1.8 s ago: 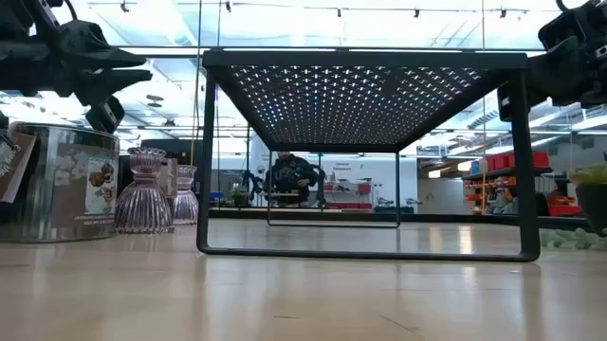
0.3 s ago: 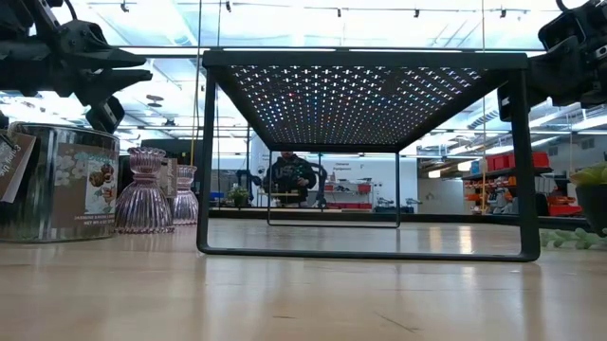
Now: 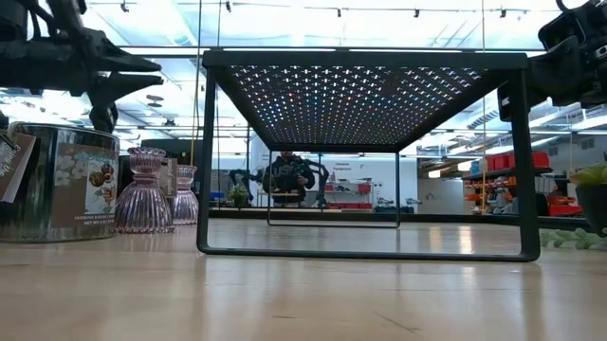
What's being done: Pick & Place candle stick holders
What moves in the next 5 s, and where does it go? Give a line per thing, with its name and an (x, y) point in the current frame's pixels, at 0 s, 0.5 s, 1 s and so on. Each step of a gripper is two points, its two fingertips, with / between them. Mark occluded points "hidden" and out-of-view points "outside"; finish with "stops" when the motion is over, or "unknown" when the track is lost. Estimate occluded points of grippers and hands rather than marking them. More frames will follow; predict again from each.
silver tin candle with brown tag: (152, 190) (152, 190) (152, 190) (152, 190) (152, 190) (152, 190) (150, 190) (154, 175) (213, 64) (289, 35) (340, 58)
robot's left gripper: (162, 82)/(161, 72) (163, 85)/(163, 75) (151, 29)/(151, 20) (156, 84)/(164, 80) (148, 131)/(160, 133) (123, 157)/(132, 161) (137, 169)/(137, 169) (139, 157)/(139, 157) (207, 37)/(207, 37) (281, 10)/(281, 10) (337, 47)/(337, 47)
robot's right gripper: (494, 72)/(494, 72) (494, 72)/(494, 72) (480, 80)/(480, 80) (468, 85)/(468, 85) (471, 63)/(471, 63) (472, 56)/(472, 56) (472, 56)/(472, 56) (472, 57)/(472, 57) (473, 53)/(473, 53) (489, 12)/(489, 12) (497, 1)/(497, 1)

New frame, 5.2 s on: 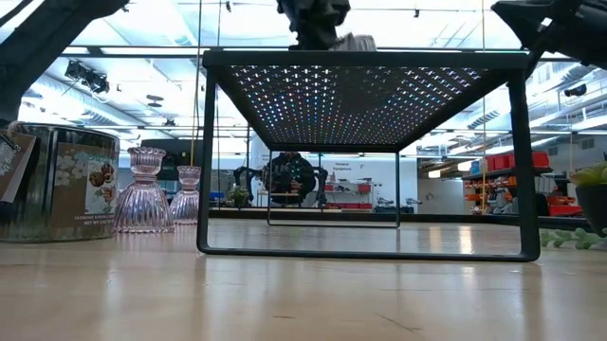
robot's left gripper: (342, 61)/(342, 61) (354, 76)/(354, 75) (355, 77)/(359, 70) (341, 72)/(344, 65) (289, 51)/(291, 44) (316, 94)/(320, 90) (290, 97)/(293, 94) (196, 113)/(198, 112) (171, 158)/(176, 158) (187, 165)/(192, 164) (189, 182)/(194, 182)

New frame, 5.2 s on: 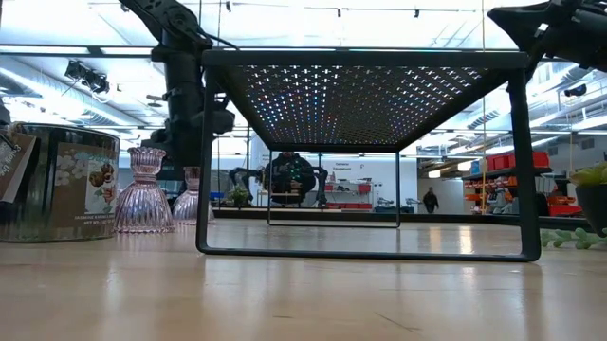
pink glass candlestick holder: (193, 195) (193, 182) (233, 99) (266, 83) (293, 70) hidden hidden hidden hidden hidden hidden
robot's left gripper: (191, 187)/(194, 187) (196, 160)/(198, 160) (240, 22)/(241, 20) (275, 33)/(276, 30) (300, 61)/(301, 59) (299, 70)/(303, 64) (299, 64)/(302, 59) (278, 4)/outside (295, 47)/(298, 41) (300, 75)/(303, 71) (272, 37)/(274, 32)
robot's right gripper: (491, 12)/(491, 12) (490, 14)/(490, 14) (487, 21)/(487, 21) (486, 24)/(486, 24) (487, 22)/(487, 22) (486, 23)/(486, 23) (486, 23)/(486, 23) (485, 24)/(485, 24) (486, 23)/(486, 23) (486, 22)/(486, 22) outside

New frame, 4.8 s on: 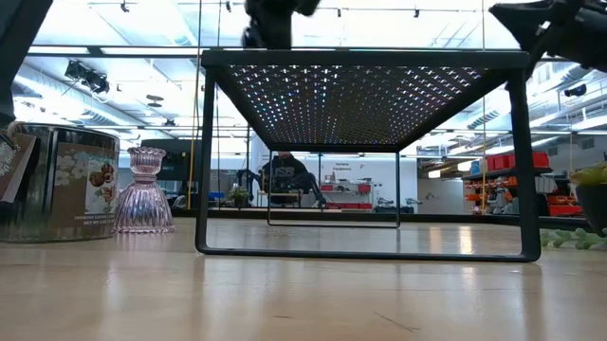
silver tin candle with orange label: hidden hidden hidden hidden hidden hidden (94, 94) (163, 4) hidden (358, 9) (372, 43)
robot's left gripper: (286, 64)/(288, 59) (218, 18)/(219, 14) (100, 72)/(102, 69) (42, 130)/(47, 127) (42, 157)/(60, 150) (51, 167)/(51, 167) (70, 109)/(70, 109) outside outside outside (352, 44)/(352, 44)
robot's right gripper: (493, 6)/(493, 6) outside outside outside/(492, 8) outside/(488, 14) (496, 0)/(488, 14) (495, 3)/(487, 16) (494, 4)/(487, 18) (494, 5)/(486, 19) stops

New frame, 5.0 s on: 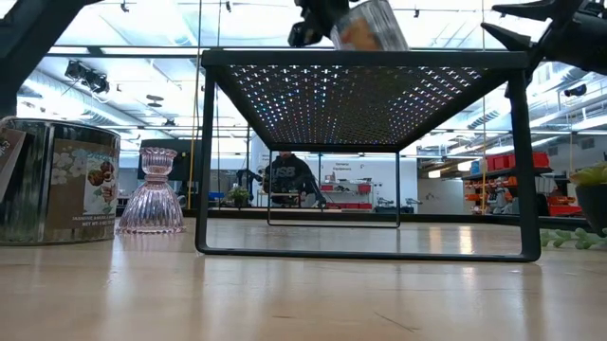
silver tin candle with orange label: (372, 43) (372, 55) (372, 68) stops
pink glass candlestick holder: (154, 191) (154, 191) (154, 191) (154, 191) (154, 191) (154, 191) (154, 191) (154, 191) (154, 191) (154, 191) (152, 157)
robot's left gripper: (352, 44)/(352, 44) (355, 58)/(355, 57) (363, 60)/(365, 58) (377, 50)/(379, 48) (318, 15)/(319, 12) (211, 12)/(211, 11) (154, 102)/(155, 102) (138, 143)/(147, 138) (152, 150)/(165, 144) (146, 175)/(153, 174) (144, 142)/(145, 141)

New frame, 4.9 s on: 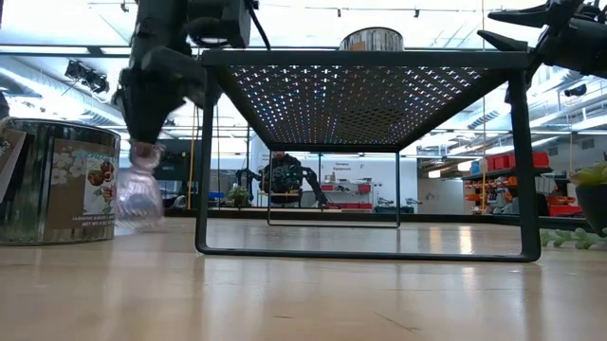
pink glass candlestick holder: (138, 186) (208, 43) (261, 35) (288, 49) (301, 69) (310, 73) stops
robot's left gripper: (142, 160)/(143, 159) (205, 29)/(206, 26) outside (284, 43)/(286, 39) (292, 58)/(296, 52) (309, 50)/(310, 49) (300, 34)/(301, 32) outside (45, 27)/(53, 18) (15, 119)/(38, 111) (21, 152)/(40, 145)

